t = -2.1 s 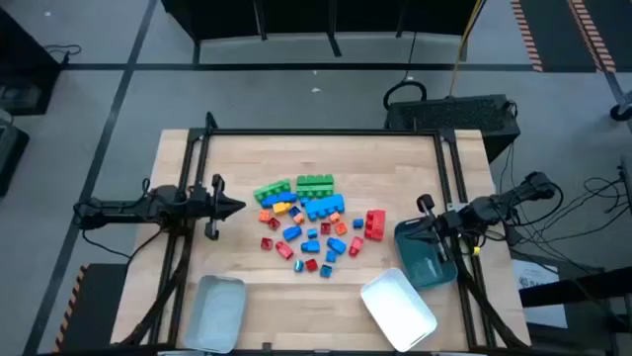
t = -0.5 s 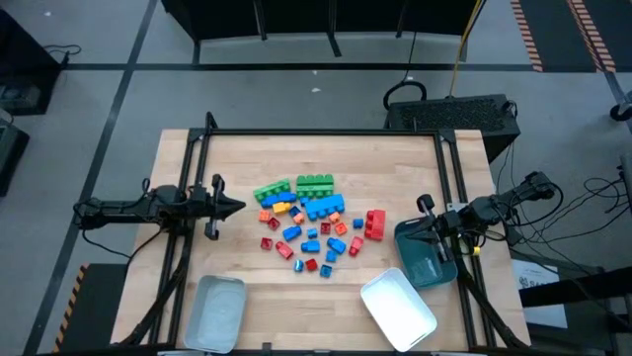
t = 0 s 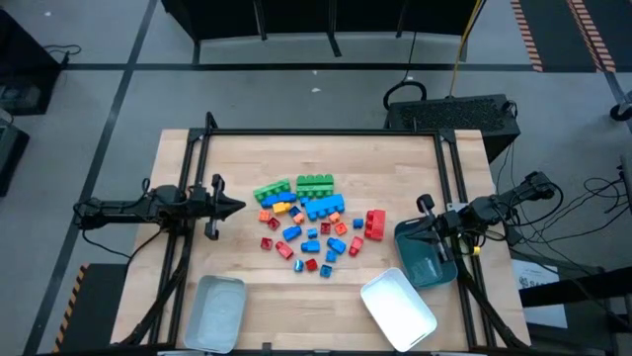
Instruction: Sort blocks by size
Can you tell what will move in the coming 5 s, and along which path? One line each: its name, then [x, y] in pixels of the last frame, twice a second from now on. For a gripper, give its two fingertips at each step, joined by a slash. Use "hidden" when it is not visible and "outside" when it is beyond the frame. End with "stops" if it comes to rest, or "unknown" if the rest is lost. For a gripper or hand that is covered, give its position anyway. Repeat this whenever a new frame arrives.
robot's left gripper: [246, 205]/[246, 206] [245, 203]/[245, 205] [237, 183]/[237, 184] [245, 183]/[246, 189] [258, 166]/[262, 177] [249, 155]/[254, 165] [260, 170]/[263, 179] [270, 181]/[271, 191] [272, 181]/[274, 191] [272, 186]/[274, 195] [270, 187]/[271, 191]
robot's right gripper: [406, 237]/[406, 237] [410, 233]/[410, 233] [413, 229]/[413, 229] [405, 210]/[405, 204] [431, 180]/[432, 171] [418, 191]/[419, 183] [410, 197]/[412, 189] stops

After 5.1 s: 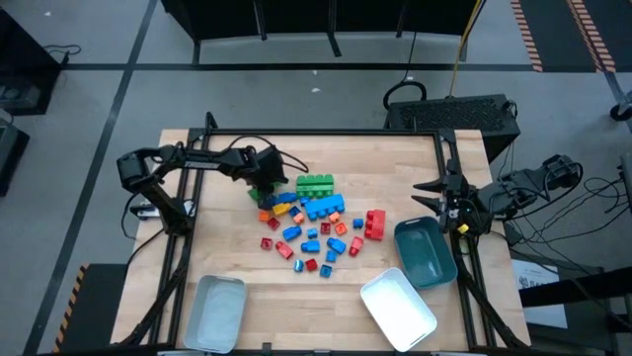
long green block: [267, 189] [264, 185] [259, 184] [246, 207] [237, 261] [228, 296] [224, 305] stops
robot's left gripper: [270, 187]/[271, 191] [270, 183]/[270, 184] [265, 186]/[265, 186] [250, 204]/[250, 205] [239, 266]/[239, 266] [223, 300]/[223, 300] [223, 291]/[222, 299] [275, 196]/[277, 203] [296, 154]/[297, 163] [306, 153]/[306, 168] [309, 164]/[308, 178]

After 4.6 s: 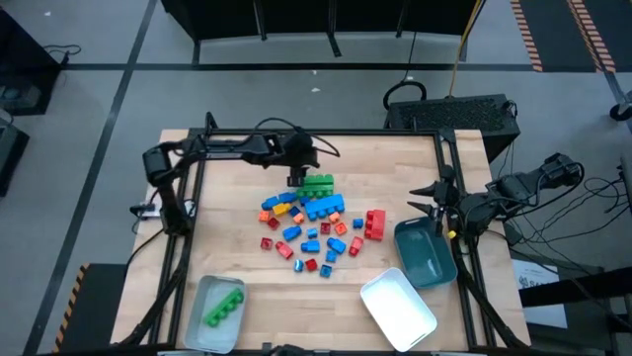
long green block: [315, 180] [315, 180] [315, 180] [315, 179] [315, 177] [316, 175] [316, 171] [303, 204] [267, 240] [231, 276] [223, 291]
robot's left gripper: [309, 152]/[309, 167] [309, 165]/[308, 179] [311, 169]/[310, 183] [311, 169]/[310, 183] [309, 172]/[308, 185] [309, 172]/[309, 179] [309, 167]/[309, 175] [291, 202]/[290, 211] [246, 254]/[248, 265] [215, 282]/[219, 292] [212, 290]/[214, 300]

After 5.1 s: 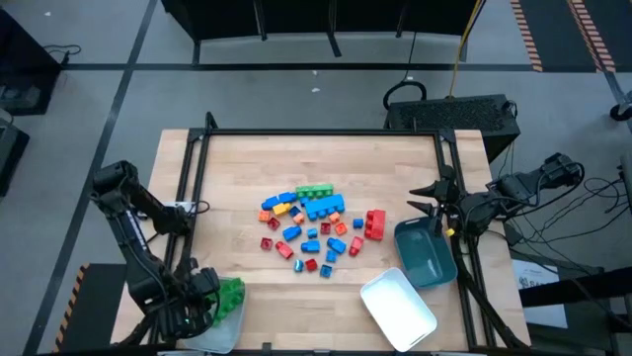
robot's left gripper: [211, 292]/[214, 302] [210, 293]/[213, 308] [242, 265]/[246, 282] [297, 171]/[300, 188] [310, 164]/[311, 178] [317, 173]/[316, 186] [315, 176]/[315, 189] [313, 187]/[311, 199] [311, 191]/[309, 203] [309, 189]/[308, 198] [305, 191]/[303, 200]

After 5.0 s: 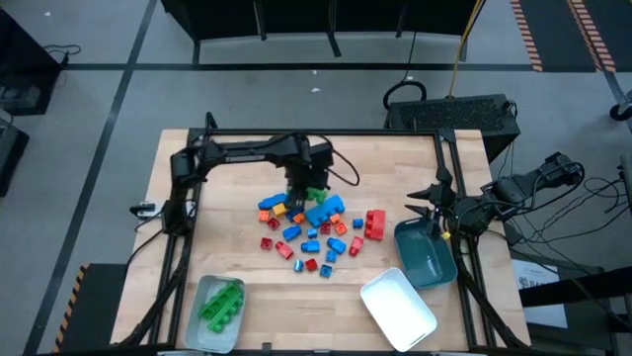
long green block: [308, 192] [278, 242] [244, 290] [226, 302] [220, 309] [219, 318] [219, 327] [217, 333] [214, 337] stops
robot's left gripper: [305, 191]/[303, 200] [280, 243]/[276, 256] [238, 284]/[241, 299] [219, 300]/[223, 313] [212, 307]/[215, 320] [216, 317]/[218, 330] [217, 328]/[218, 341] [213, 329]/[214, 344] [216, 314]/[218, 332] [269, 219]/[274, 235] [316, 181]/[319, 195]

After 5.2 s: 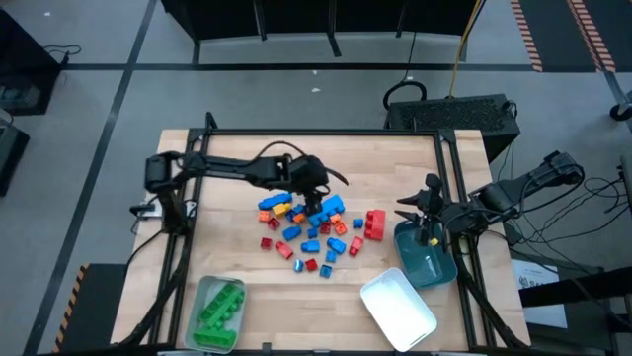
small orange block: [335, 219] [336, 220] [337, 223] [336, 227] [336, 230] stops
robot's left gripper: [321, 183]/[325, 196] [325, 197]/[328, 210] [327, 200]/[329, 213] [325, 203]/[327, 217] [323, 210]/[325, 223] [327, 206]/[328, 220] [321, 206]/[321, 223] [321, 208]/[322, 225] [320, 209]/[322, 225] [325, 208]/[326, 217] [326, 205]/[327, 213]

